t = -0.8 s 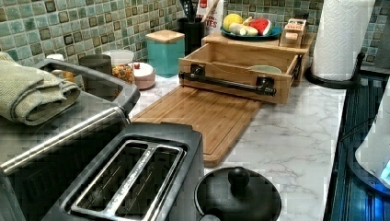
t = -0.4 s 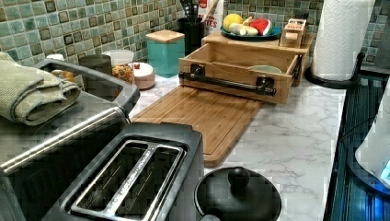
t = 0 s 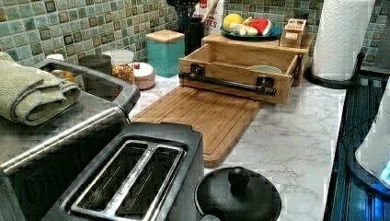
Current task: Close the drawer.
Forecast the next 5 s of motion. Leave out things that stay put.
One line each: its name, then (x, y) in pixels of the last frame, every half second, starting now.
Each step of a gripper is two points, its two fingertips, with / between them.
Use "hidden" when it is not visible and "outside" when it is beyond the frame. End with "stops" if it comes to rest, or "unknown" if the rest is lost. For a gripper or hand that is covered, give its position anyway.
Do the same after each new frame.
wooden drawer with black handle: (239, 72) (239, 72) (239, 72) (239, 72) (239, 72) (239, 72) (239, 72) (243, 69) (248, 63) (252, 60) (253, 59)
black robot gripper: (190, 23)/(186, 22) (193, 50)/(190, 49) (188, 68)/(185, 67) (198, 86)/(194, 85) (211, 98)/(207, 97) (214, 101)/(209, 100) (219, 99)/(214, 99) (226, 93)/(222, 93) (236, 83)/(231, 83) (241, 77)/(236, 77) (242, 75)/(238, 74)

